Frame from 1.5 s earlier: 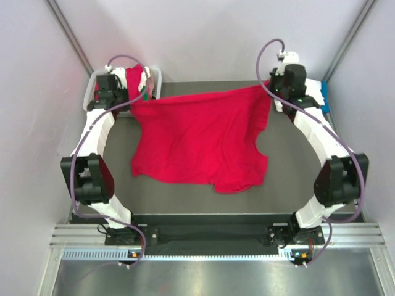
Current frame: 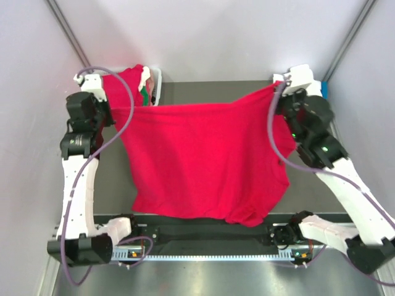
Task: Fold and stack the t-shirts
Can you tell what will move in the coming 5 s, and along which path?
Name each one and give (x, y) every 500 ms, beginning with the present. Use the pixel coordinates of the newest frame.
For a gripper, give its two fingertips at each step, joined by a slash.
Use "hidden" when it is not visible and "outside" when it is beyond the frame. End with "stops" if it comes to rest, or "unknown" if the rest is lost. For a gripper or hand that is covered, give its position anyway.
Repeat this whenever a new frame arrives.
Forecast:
red t-shirt: (205, 157) (206, 157) (206, 157) (206, 157) (206, 162) (206, 168) (206, 171) stops
robot's left gripper: (107, 110)/(107, 110) (125, 114)/(125, 114) (131, 121)/(131, 121) (131, 120)/(131, 120) (129, 122)/(129, 122) (130, 126)/(130, 126) (136, 144)/(136, 144) (128, 144)/(143, 145) (130, 138)/(147, 138) (131, 138)/(148, 138) (136, 138)/(153, 139)
robot's right gripper: (276, 86)/(277, 86) (263, 98)/(263, 98) (257, 97)/(257, 97) (256, 103)/(256, 102) (254, 109)/(254, 109) (257, 124)/(257, 124) (259, 139)/(259, 139) (248, 145)/(270, 145) (238, 125)/(258, 124) (235, 131)/(249, 130) (225, 143)/(238, 141)

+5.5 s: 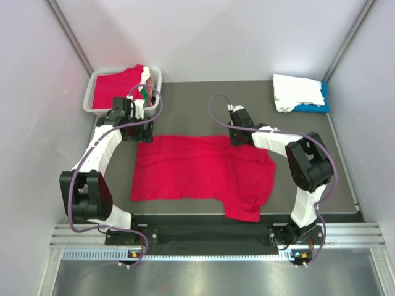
robot's right gripper: (232, 142)/(233, 141) (236, 138)/(238, 138) (237, 153)/(237, 153) (223, 178)/(225, 177) (229, 152)/(243, 148) (239, 157)/(247, 155) (245, 158)/(253, 157) (240, 150)/(248, 149) (245, 154)/(253, 153) (248, 155)/(256, 154) (251, 159)/(257, 158)

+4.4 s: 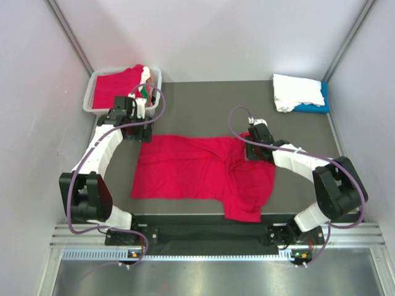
robot's left gripper: (133, 138)/(151, 140) (133, 138)/(151, 140) (133, 138)/(151, 140) (133, 138)/(151, 140) (132, 137)/(150, 140) (132, 137)/(150, 140) (132, 136)/(150, 139) (131, 140)/(149, 143) (124, 153)/(143, 157) (120, 168)/(136, 176) (120, 176)/(136, 183)
robot's right gripper: (248, 155)/(256, 154) (251, 158)/(257, 157) (252, 166)/(257, 166) (250, 163)/(256, 163) (242, 149)/(248, 148) (247, 159)/(252, 158) (250, 169)/(254, 169) (232, 185)/(253, 181) (235, 191)/(257, 189) (239, 216)/(261, 212) (244, 221)/(266, 217)

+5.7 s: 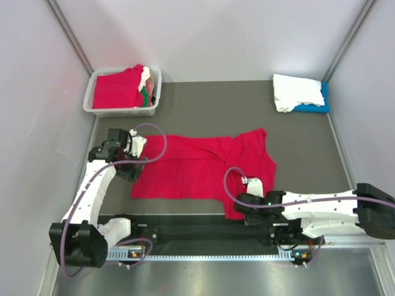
red t-shirt: (208, 171) (208, 171) (208, 170) (208, 170) (208, 170) (208, 170) (208, 170) (208, 170) (208, 170) (208, 165) (206, 160)
robot's left gripper: (120, 173)/(136, 180) (126, 172)/(140, 178) (121, 184)/(131, 189) (126, 174)/(137, 180) (127, 180)/(137, 187) (127, 192)/(135, 198) (128, 193)/(134, 197) (131, 195)/(134, 197) (134, 195)/(134, 195) (135, 168)/(135, 168) (131, 159)/(131, 159)
robot's right gripper: (247, 219)/(253, 218) (244, 216)/(251, 215) (243, 211)/(249, 210) (242, 209)/(250, 208) (242, 208)/(250, 207) (243, 207)/(252, 206) (244, 206)/(252, 205) (244, 206)/(252, 205) (248, 205)/(248, 205) (246, 187)/(247, 187) (255, 172)/(255, 172)

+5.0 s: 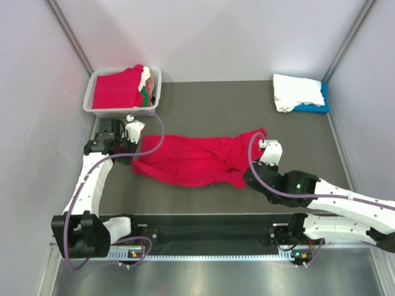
robot's left gripper: (131, 159)/(131, 159) (122, 137)/(122, 137) (127, 139)/(128, 140) (132, 156)/(146, 164) (145, 144)/(157, 153) (147, 140)/(157, 146) (147, 148)/(157, 154) (147, 148)/(156, 153) (150, 150)/(150, 150) (125, 147)/(125, 147) (127, 149)/(127, 149)
robot's right gripper: (255, 172)/(255, 172) (262, 159)/(262, 159) (256, 157)/(256, 157) (255, 162)/(255, 162) (254, 163)/(254, 163) (255, 164)/(255, 164) (256, 165)/(257, 165) (257, 165)/(257, 165) (258, 164)/(259, 164) (265, 164)/(265, 164) (265, 161)/(265, 161)

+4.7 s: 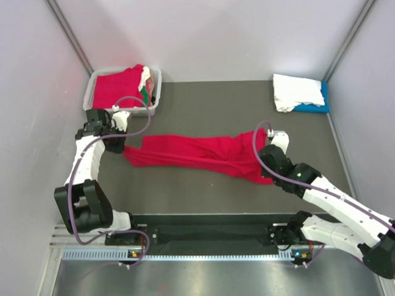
red t-shirt: (206, 154) (206, 155) (206, 153) (207, 152) (207, 152) (207, 152) (207, 152) (207, 152) (207, 152) (205, 153) (196, 156)
robot's left gripper: (124, 150)/(124, 150) (127, 146)/(127, 146) (131, 138)/(131, 138) (127, 133)/(142, 140) (128, 128)/(144, 136) (138, 148)/(152, 156) (137, 148)/(152, 156) (135, 159)/(149, 167) (141, 162)/(142, 163) (138, 164)/(138, 164) (126, 169)/(126, 169)
robot's right gripper: (266, 165)/(266, 165) (265, 154)/(266, 154) (263, 148)/(263, 148) (251, 141)/(271, 143) (254, 141)/(276, 144) (244, 161)/(265, 162) (239, 173)/(260, 173) (240, 173)/(261, 174) (239, 170)/(260, 170) stops

